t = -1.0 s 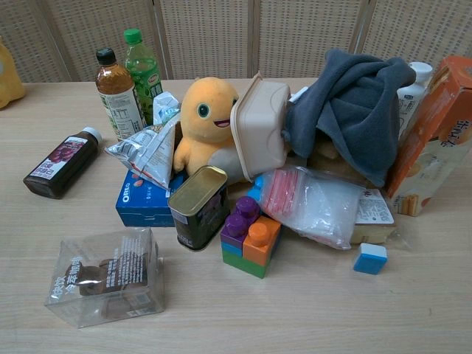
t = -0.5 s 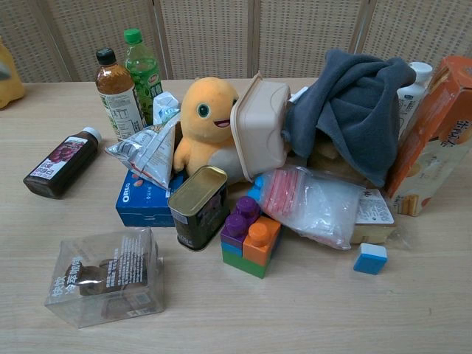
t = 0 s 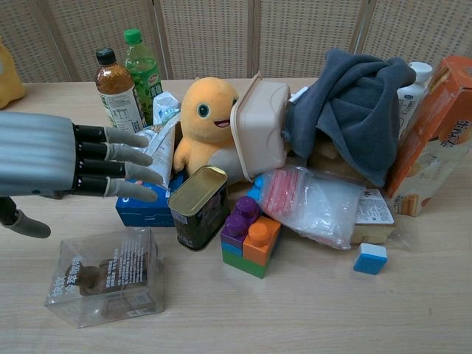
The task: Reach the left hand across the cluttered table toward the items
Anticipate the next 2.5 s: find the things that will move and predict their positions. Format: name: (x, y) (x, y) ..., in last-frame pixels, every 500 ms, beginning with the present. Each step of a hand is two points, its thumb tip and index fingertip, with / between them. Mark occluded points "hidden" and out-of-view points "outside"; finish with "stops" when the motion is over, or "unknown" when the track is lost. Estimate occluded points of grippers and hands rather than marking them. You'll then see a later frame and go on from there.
clear plastic coffee box: (108, 277) (108, 277) (110, 279) (115, 278) (116, 230) (118, 90)
left robot hand: (49, 232)/(156, 197) (50, 262)/(163, 243) (54, 272)/(166, 261) (68, 277)/(179, 273) (65, 231)/(179, 218) (59, 100)/(179, 53)

